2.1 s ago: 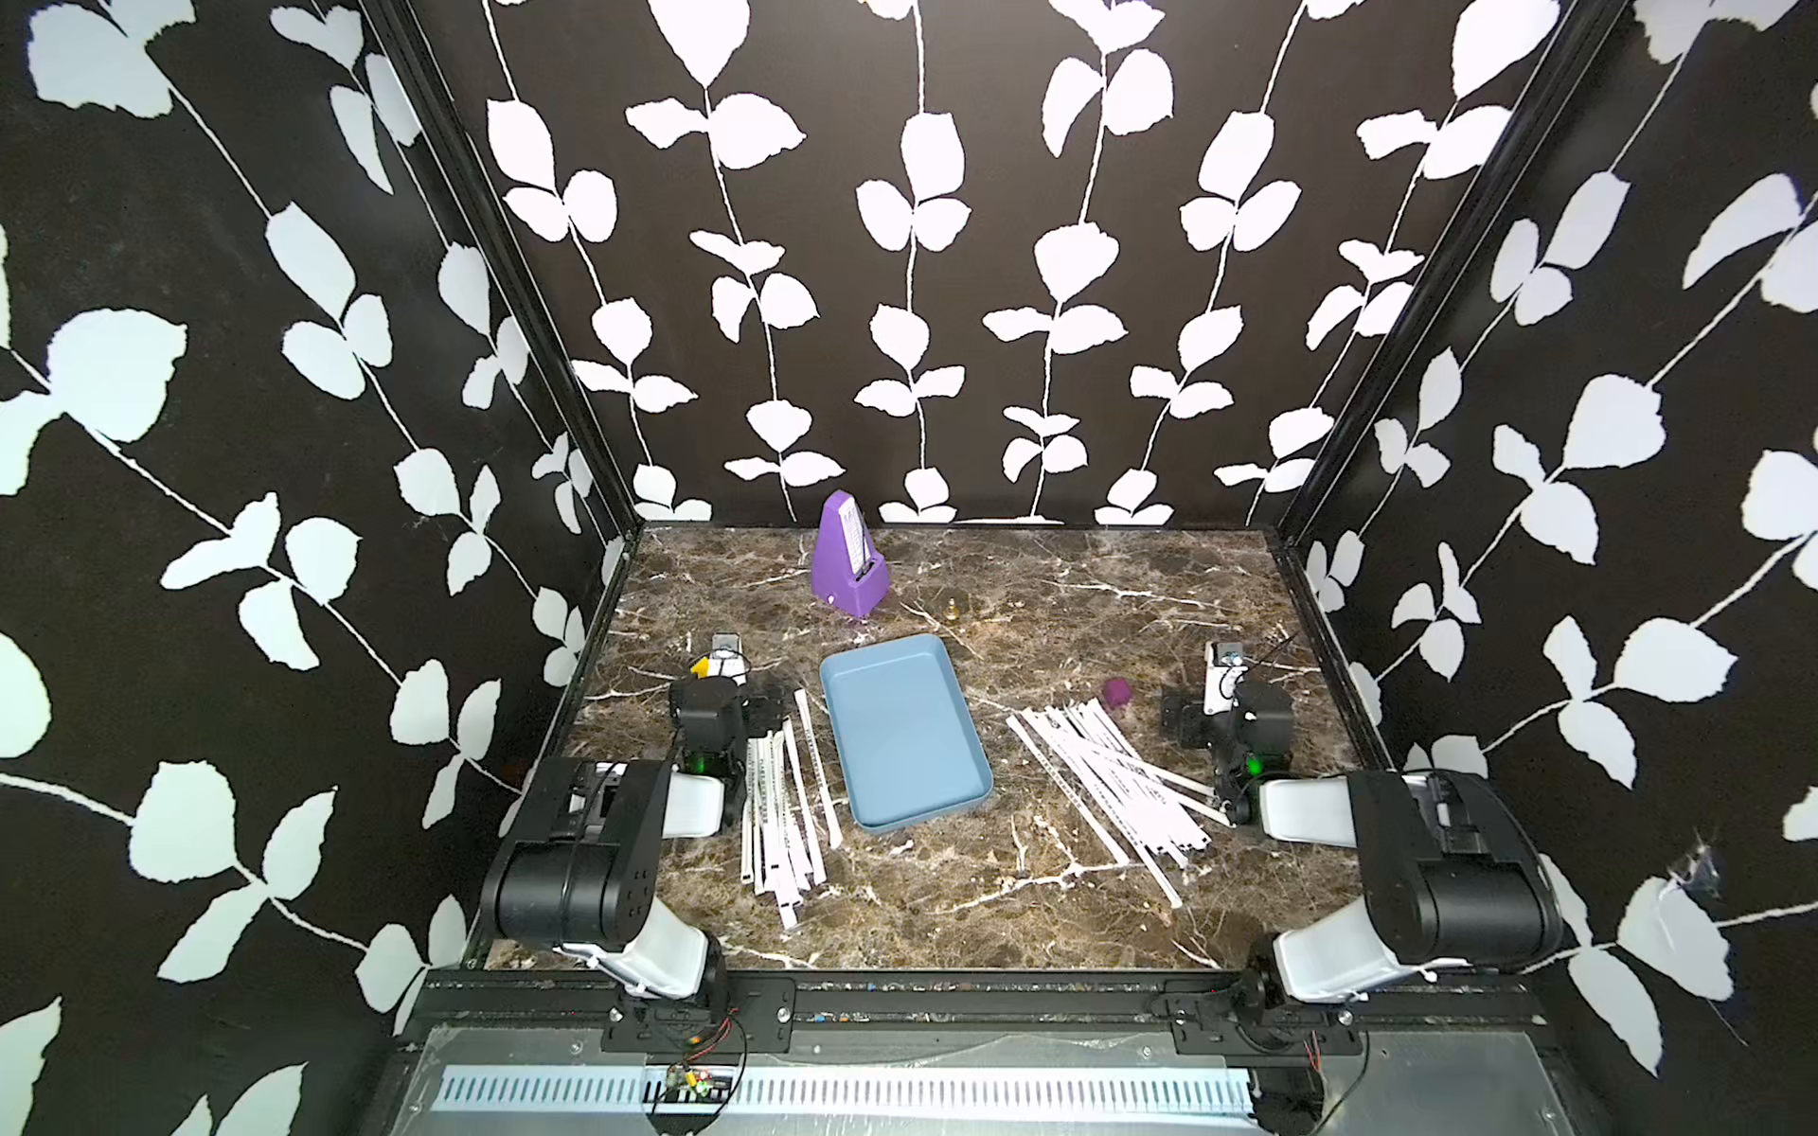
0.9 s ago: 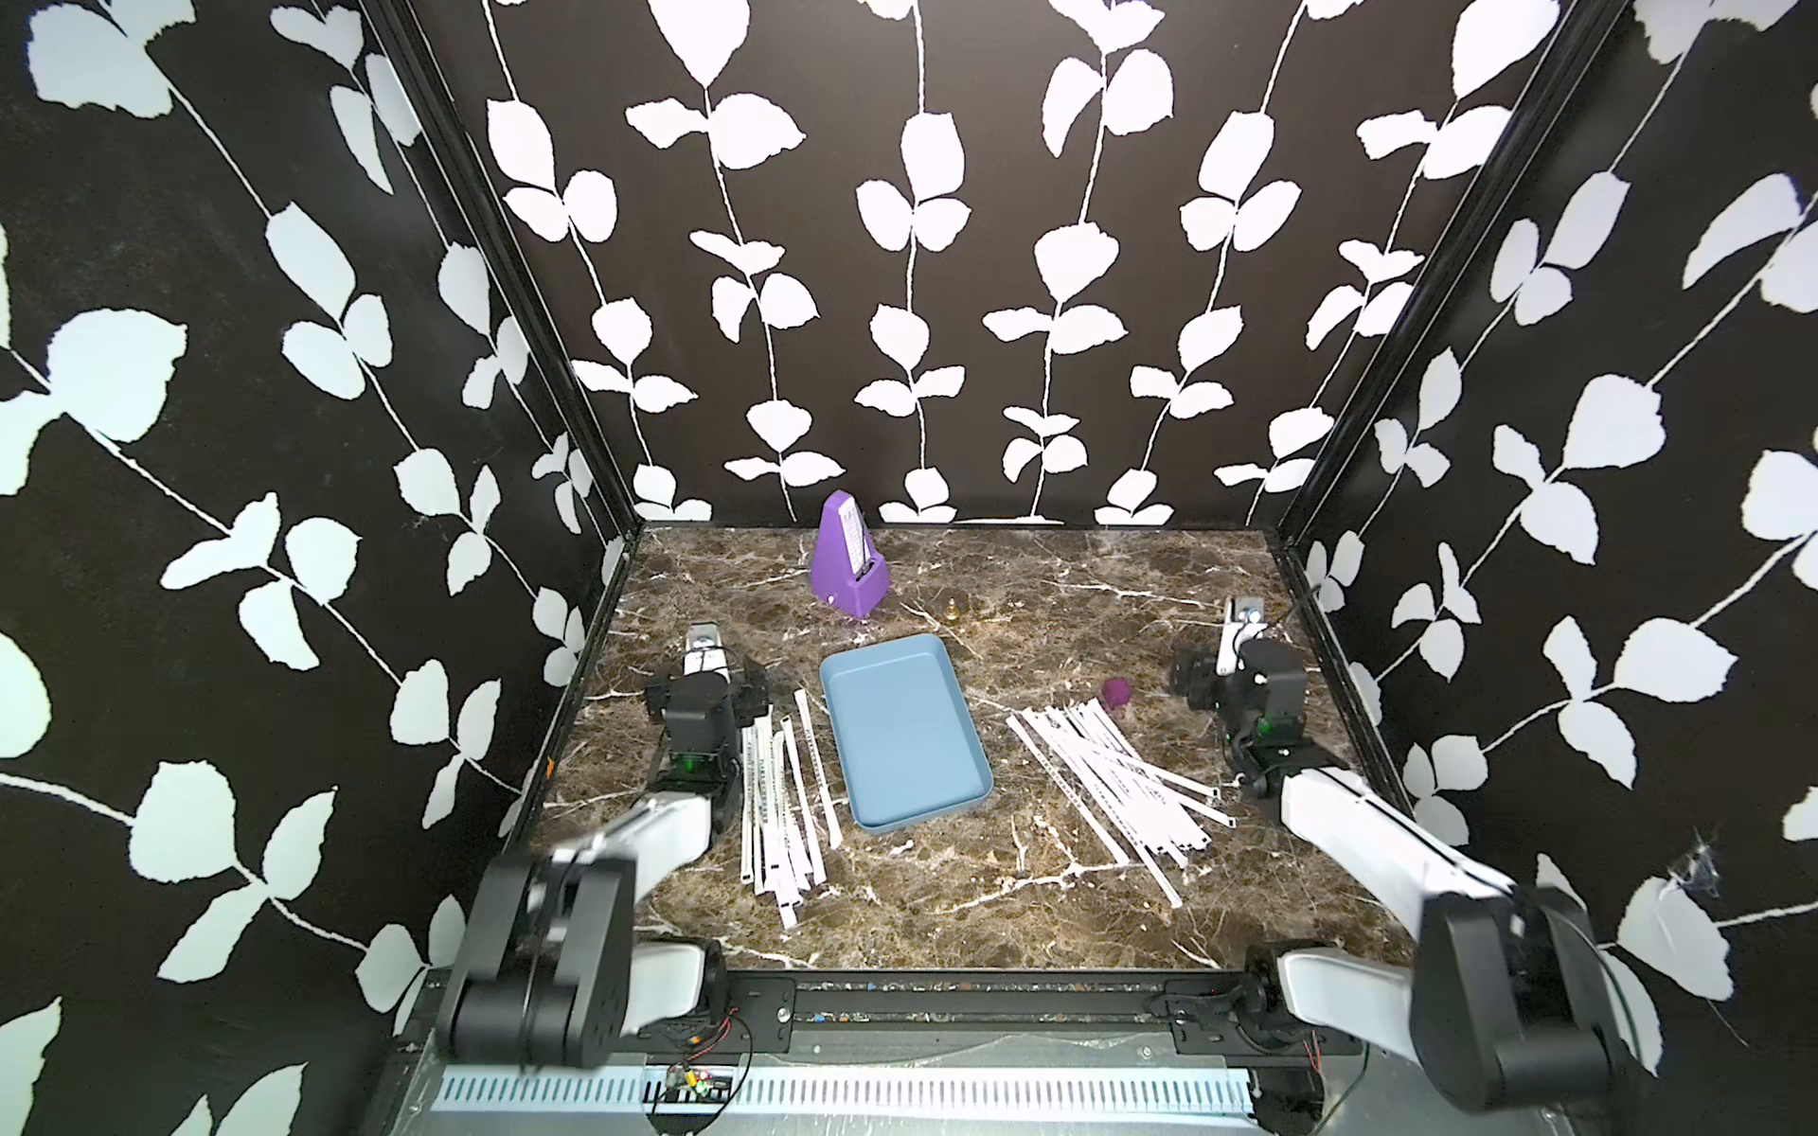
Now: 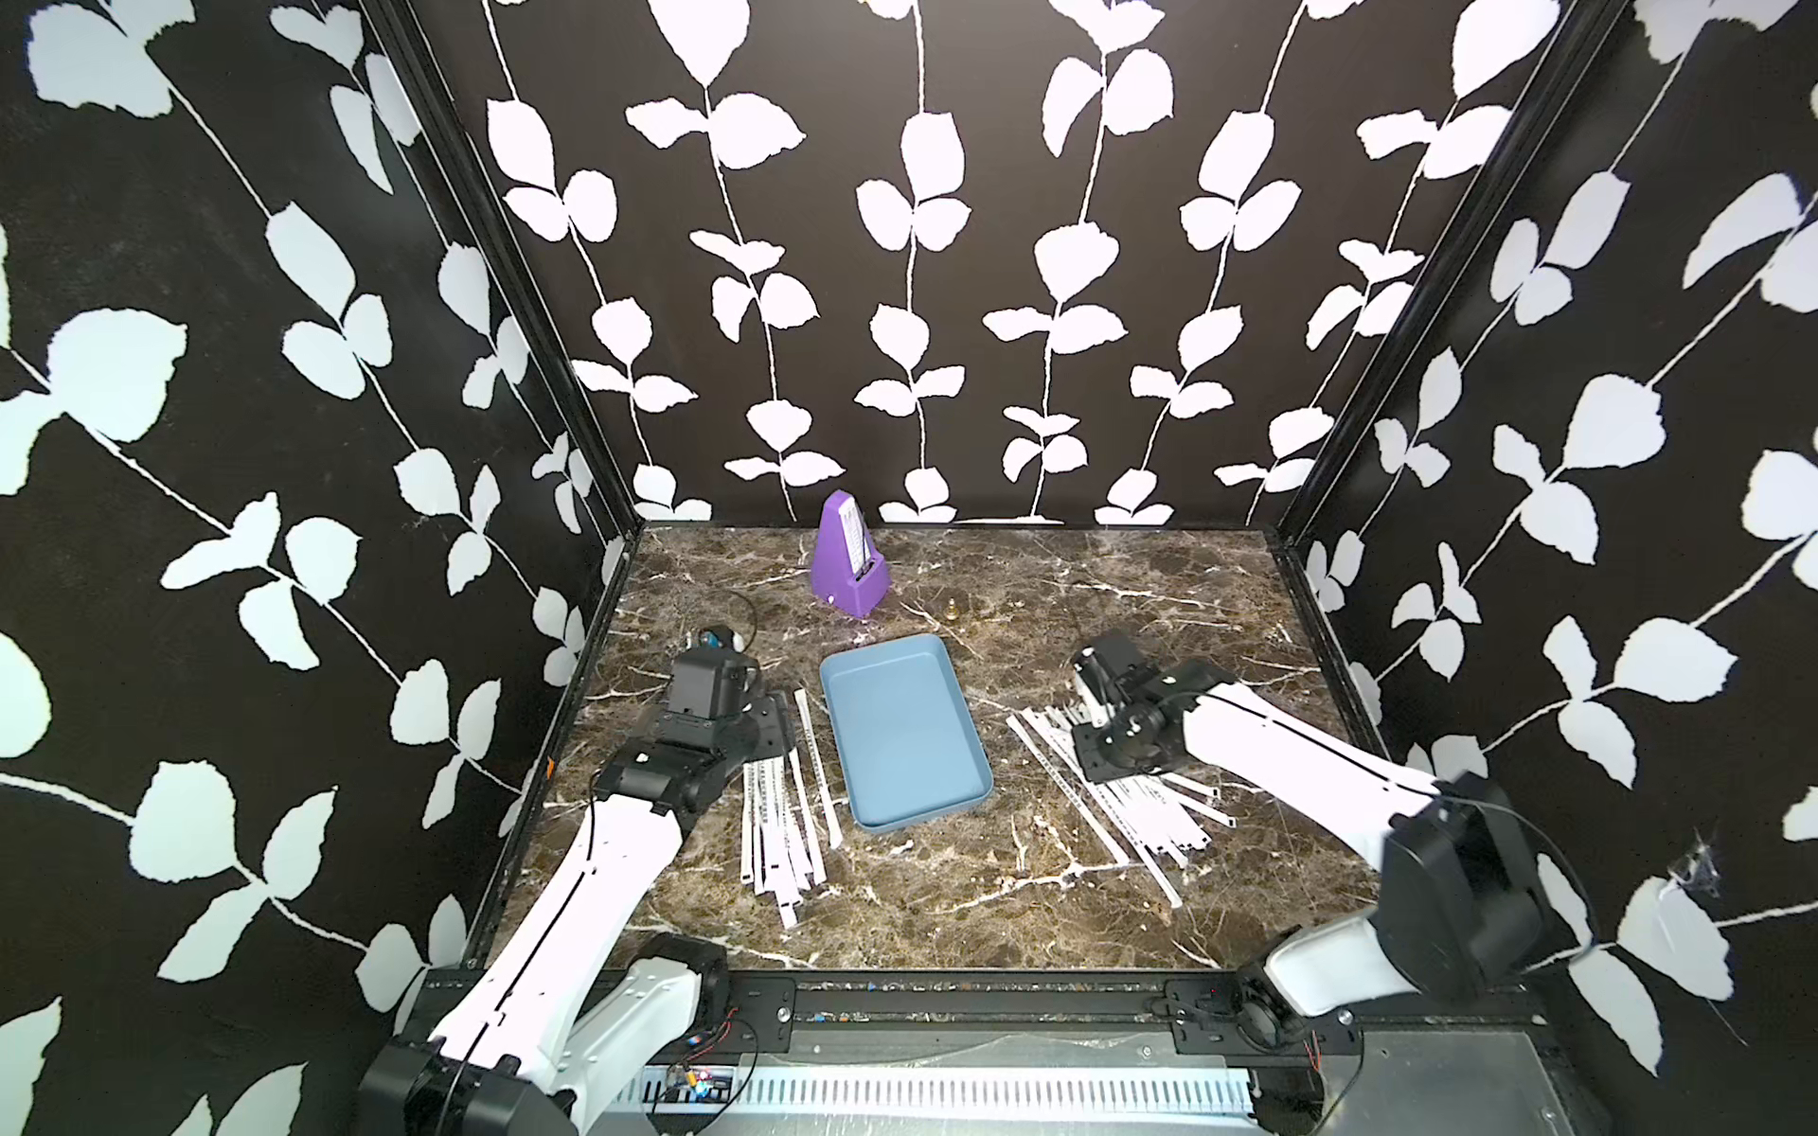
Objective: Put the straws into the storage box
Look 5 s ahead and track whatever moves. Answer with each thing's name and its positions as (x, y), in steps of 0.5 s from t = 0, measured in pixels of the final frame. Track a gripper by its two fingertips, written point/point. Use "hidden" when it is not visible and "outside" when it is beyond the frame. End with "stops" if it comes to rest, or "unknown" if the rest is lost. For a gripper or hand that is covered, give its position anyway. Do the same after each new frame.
white wrapped straw: (1068, 790) (1069, 789) (1061, 782) (1009, 760) (954, 757) (899, 753) (855, 750) stops
robot's left gripper: (736, 720)/(785, 709) (777, 734)/(824, 726) (795, 728)/(831, 721) (805, 740)/(827, 734) (814, 754)/(834, 749) (827, 740)/(844, 736) (839, 735)/(851, 732) (789, 723)/(829, 717) (826, 749)/(875, 748) stops
robot's right gripper: (1087, 767)/(1105, 764) (1054, 786)/(1072, 779) (1062, 782)/(1062, 782) (969, 742)/(969, 742) (866, 721)/(866, 721) (863, 750)/(863, 750) (850, 758)/(859, 758) (980, 728)/(990, 728) (1099, 804)/(1109, 800) stops

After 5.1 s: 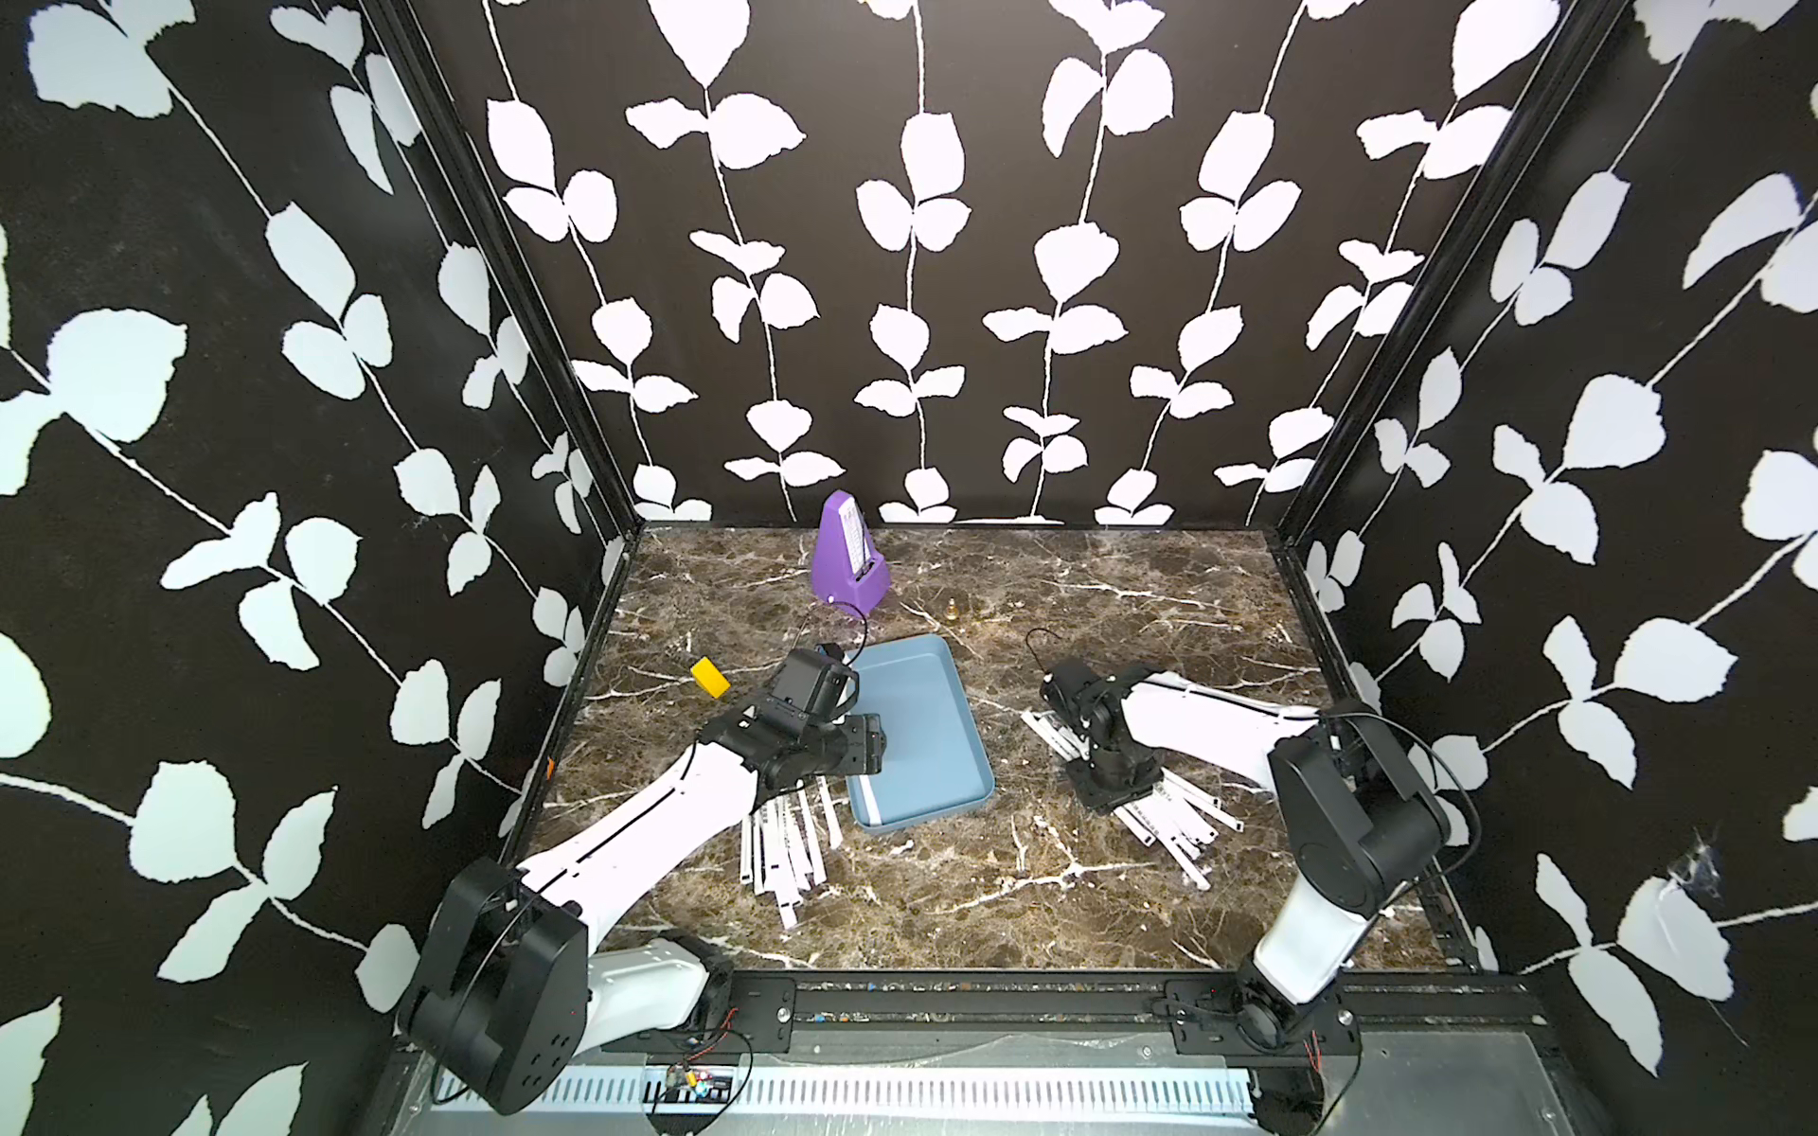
white wrapped straw: (1088, 778) (1071, 782) (1056, 786) (1048, 775) (1010, 752) (896, 717) (885, 731) (874, 744) stops
robot's left gripper: (837, 745)/(884, 743) (835, 745)/(882, 743) (829, 748)/(877, 747) (824, 752)/(871, 751) (810, 744)/(856, 739) (796, 749)/(832, 742) (792, 757)/(827, 751) (792, 757)/(825, 751) (793, 759)/(821, 753) stops
robot's right gripper: (1104, 807)/(1122, 800) (1078, 812)/(1093, 805) (1048, 788)/(1071, 784) (1056, 795)/(1065, 793) (1031, 776)/(1034, 775) (888, 731)/(891, 730) (869, 754)/(873, 753) (867, 756)/(873, 755) (854, 748)/(868, 748) (918, 717)/(935, 718) (949, 733)/(966, 733)

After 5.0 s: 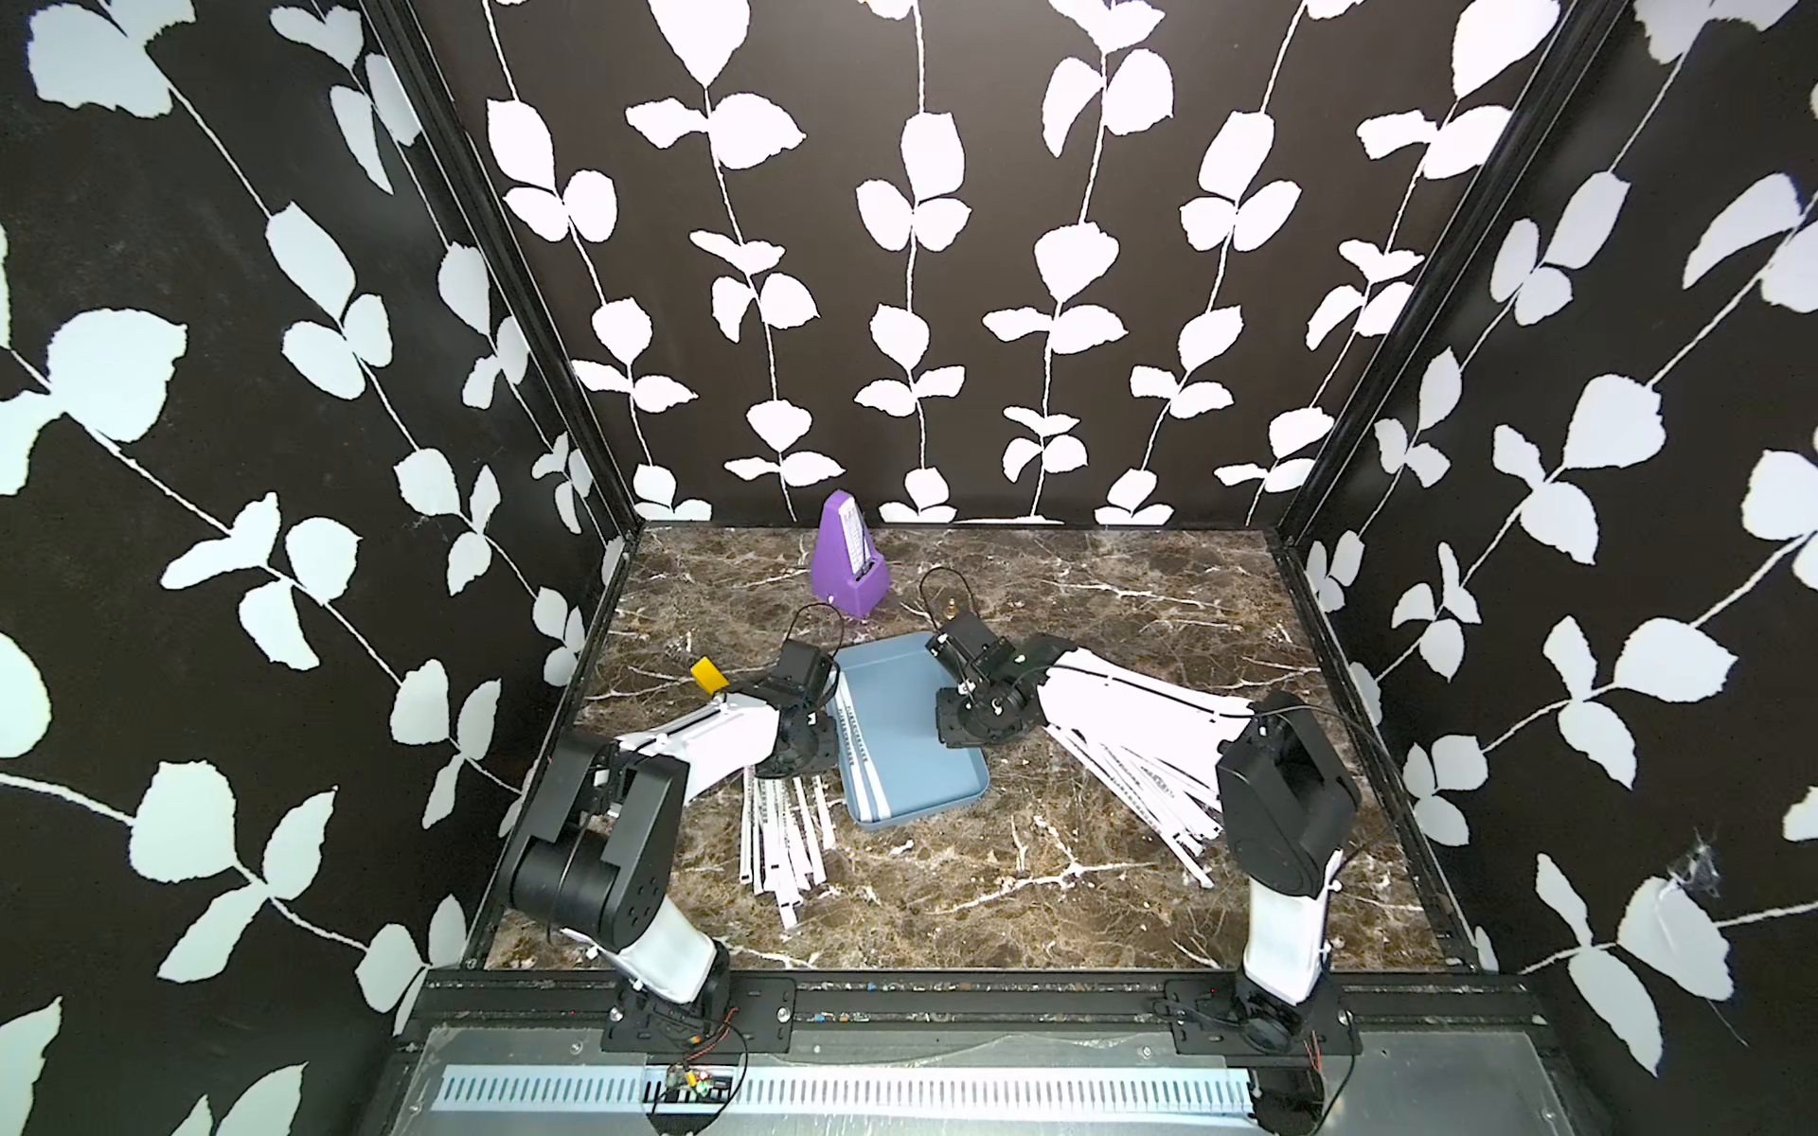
white wrapped straw: (815, 767) (825, 743) (841, 713) (878, 730) stops
white wrapped straw: (1145, 815) (1145, 815) (1145, 815) (1145, 815) (1145, 815) (1145, 815) (1145, 815) (1145, 815) (1144, 815) (1102, 813) (1044, 807)
robot's left gripper: (806, 762)/(819, 761) (812, 760)/(813, 760) (839, 694)/(839, 694) (875, 722)/(875, 721) (870, 734)/(871, 734) (865, 733)/(872, 731) (828, 690)/(867, 682) (793, 713)/(845, 707) (799, 718)/(850, 713) stops
robot's right gripper: (949, 733)/(966, 733) (962, 727)/(978, 727) (979, 708)/(994, 709) (987, 711)/(1001, 712) (988, 714)/(1001, 715) (992, 716)/(1005, 716) (1090, 745)/(1107, 743) (1133, 805)/(1151, 801) (1135, 813)/(1148, 809) (1119, 815)/(1121, 814) (1027, 803)/(1031, 803)

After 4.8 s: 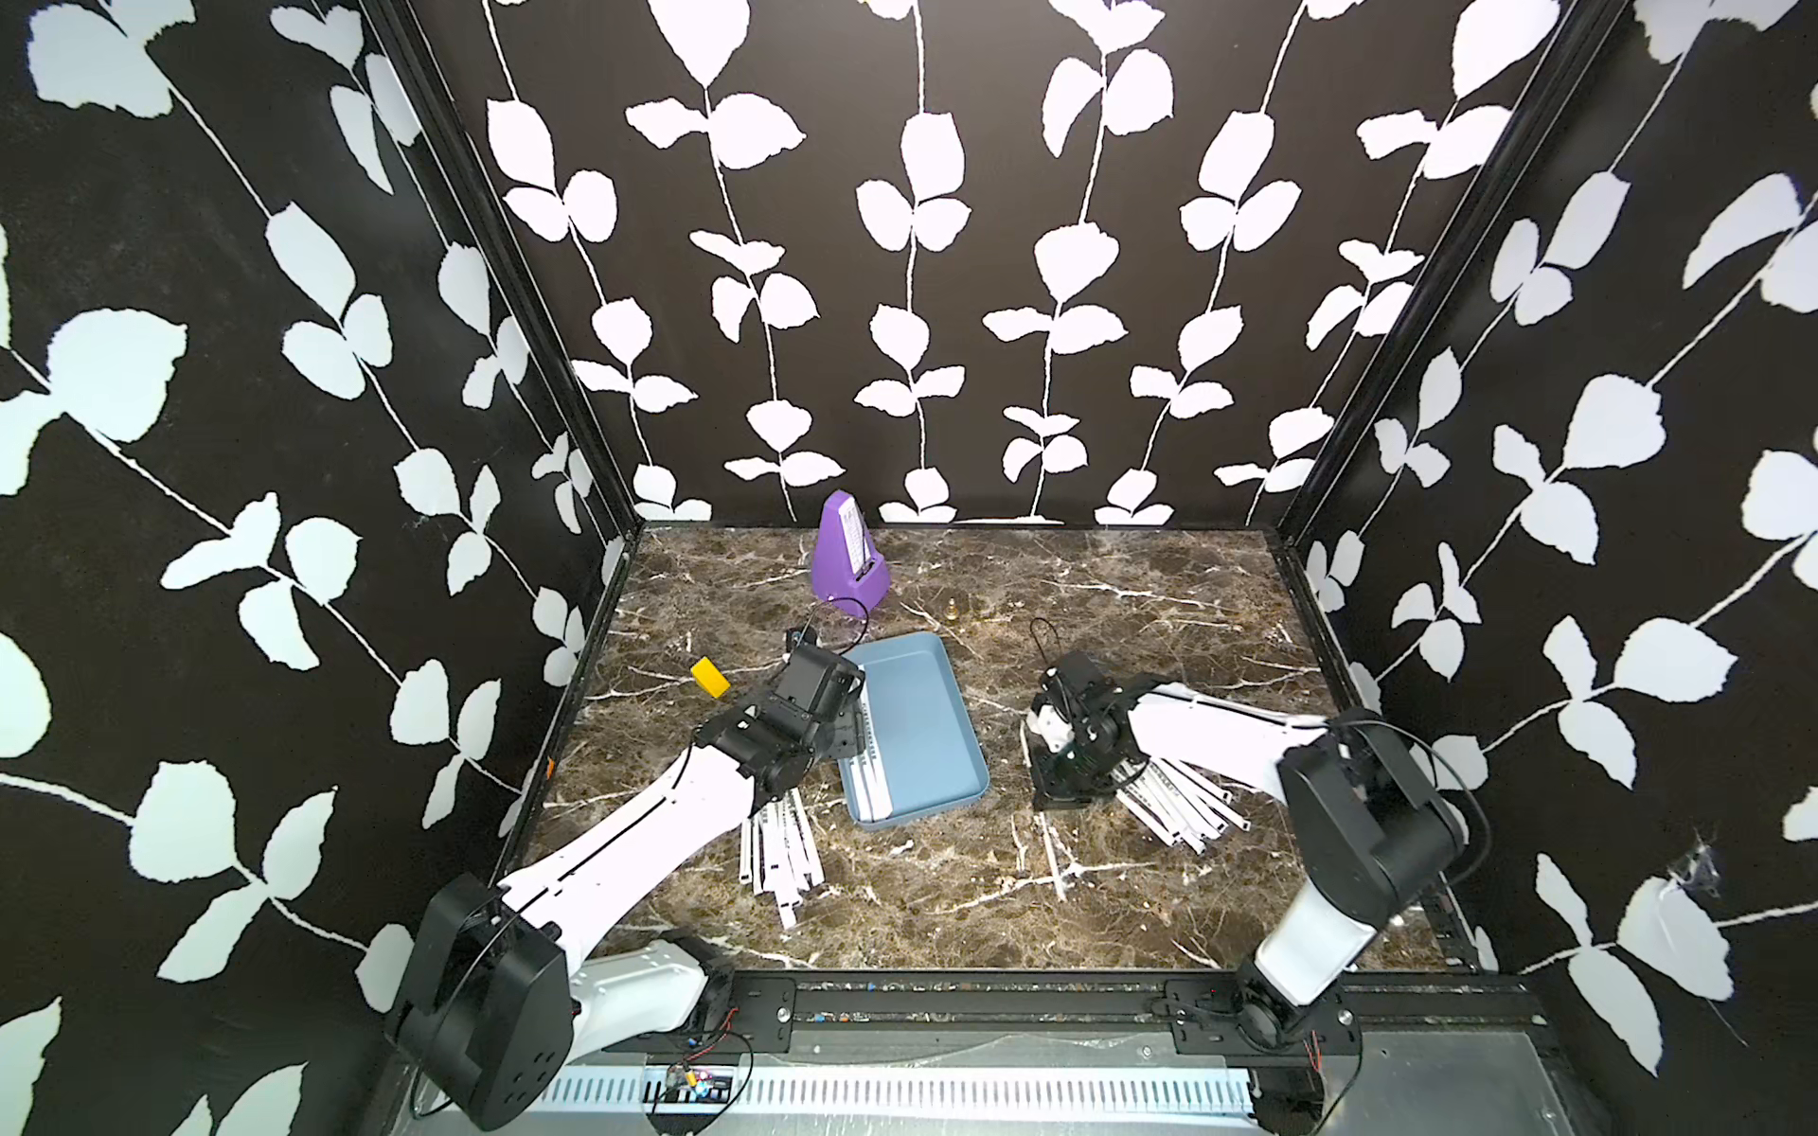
white wrapped straw: (1042, 809) (1045, 804) (1062, 801) (1065, 798) (1068, 795) (1050, 784) (980, 741) (921, 737) (882, 737) stops
robot's left gripper: (803, 721)/(853, 716) (803, 727)/(853, 721) (801, 730)/(851, 724) (801, 733)/(850, 727) (799, 735)/(849, 729) (792, 735)/(840, 727) (789, 744)/(829, 736) (806, 756)/(837, 750) stops
robot's right gripper: (1036, 807)/(1038, 807) (1040, 797)/(1056, 794) (1052, 803)/(1067, 797) (1061, 806)/(1072, 801) (1060, 801)/(1076, 793) (1063, 799)/(1065, 798) (957, 720)/(958, 720) (898, 736)/(899, 736) (882, 745)/(883, 745) stops

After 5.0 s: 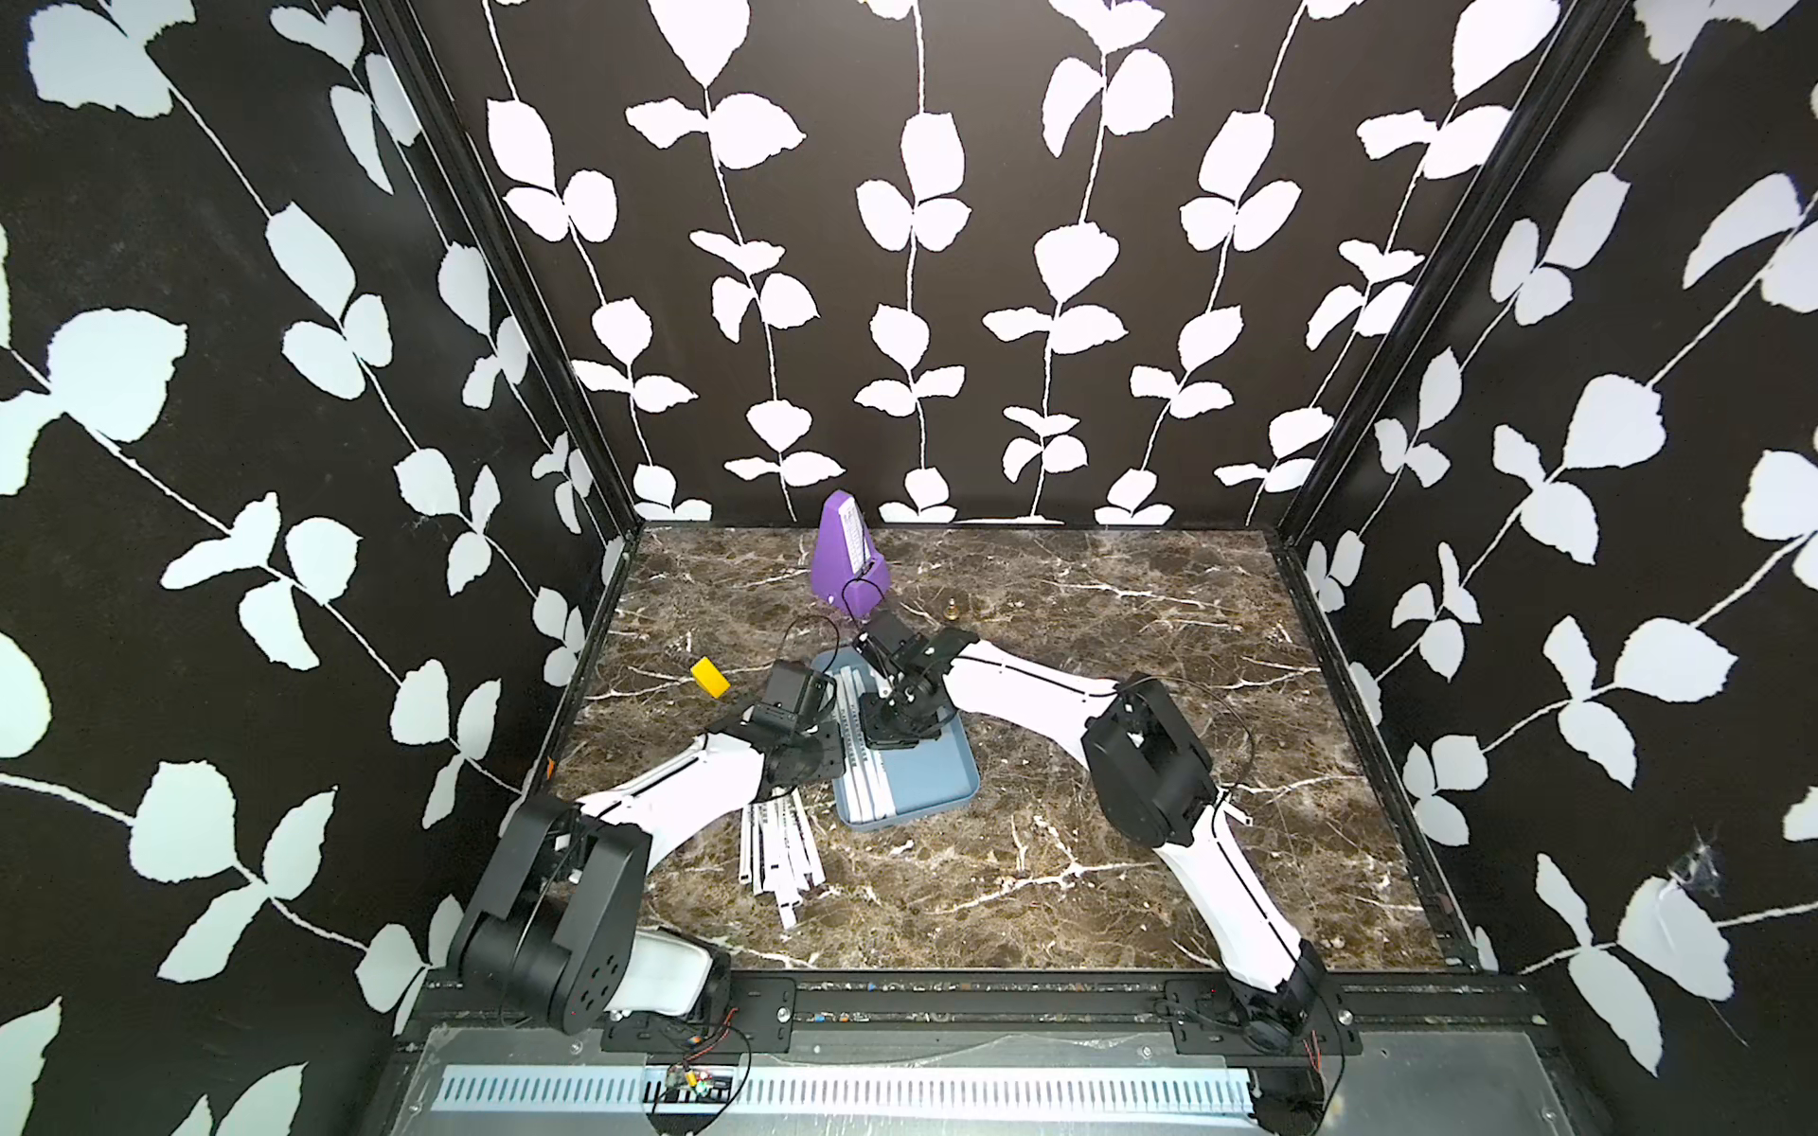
white wrapped straw: (1105, 781) (1105, 781) (1105, 781) (1082, 789) (1060, 796) (1037, 804) (1039, 805) (1013, 778) (948, 736) (897, 736) (882, 738)
robot's left gripper: (813, 759)/(839, 754) (810, 756)/(842, 750) (760, 727)/(818, 720) (826, 735)/(879, 732) (829, 733)/(882, 731) (825, 745)/(876, 743) (822, 748)/(874, 746) (813, 745)/(865, 742) (792, 759)/(839, 750) stops
robot's right gripper: (872, 747)/(875, 747) (873, 736)/(888, 736) (1090, 764)/(1105, 761) (1098, 788)/(1117, 783) (1057, 813)/(1073, 807) (1036, 801)/(1058, 798) (1033, 792)/(1045, 792) (1027, 777)/(1030, 776) (902, 697)/(904, 697) (884, 730)/(885, 730) (882, 735)/(884, 735)

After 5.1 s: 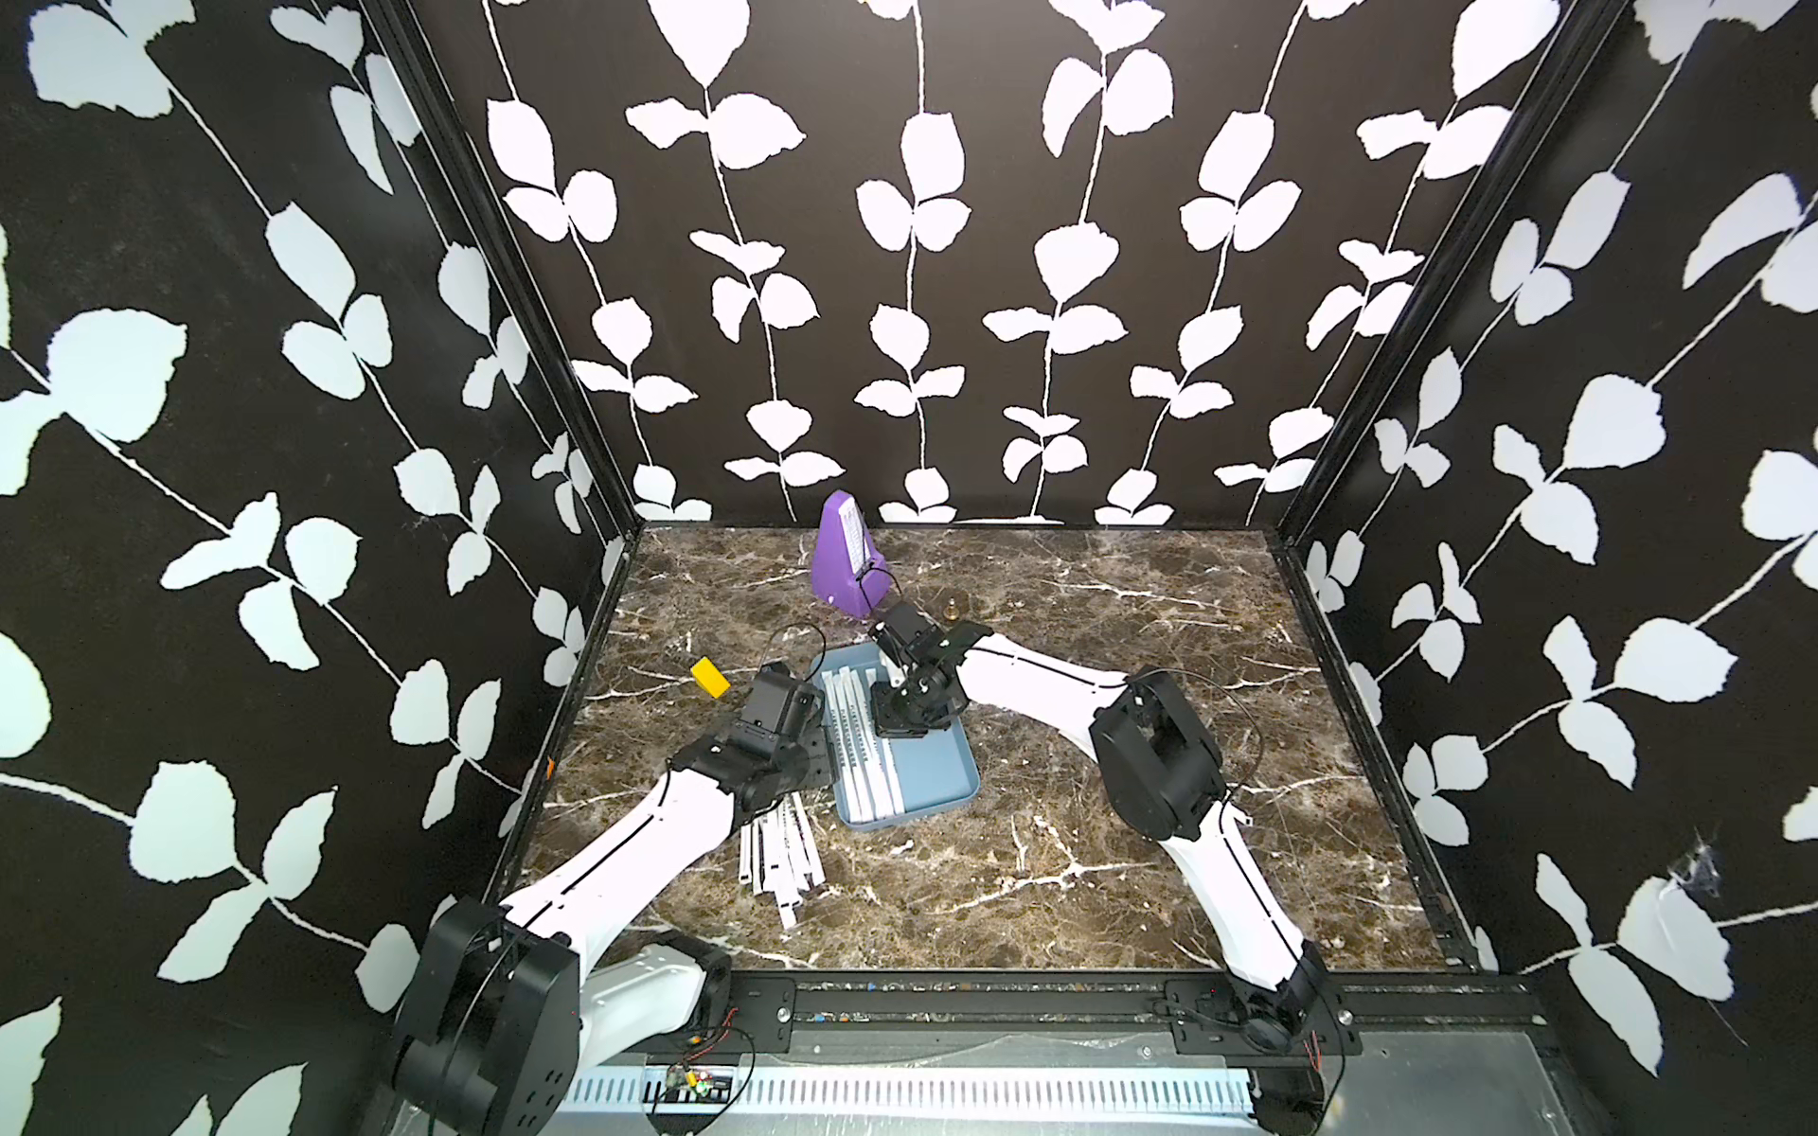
white wrapped straw: (804, 801) (804, 801) (806, 801) (799, 796) (784, 787) (849, 724) (900, 721) stops
robot's left gripper: (789, 761)/(831, 753) (788, 776)/(814, 771) (788, 795)/(811, 791) (799, 789)/(806, 788) (784, 764)/(785, 764) (862, 701)/(863, 701) (896, 710)/(897, 709) (891, 713)/(891, 713) stops
robot's right gripper: (881, 735)/(884, 735) (877, 718)/(894, 717) (918, 731)/(935, 730) (920, 727)/(936, 727) (925, 721)/(939, 722) (970, 686)/(984, 687) (979, 704)/(993, 705) stops

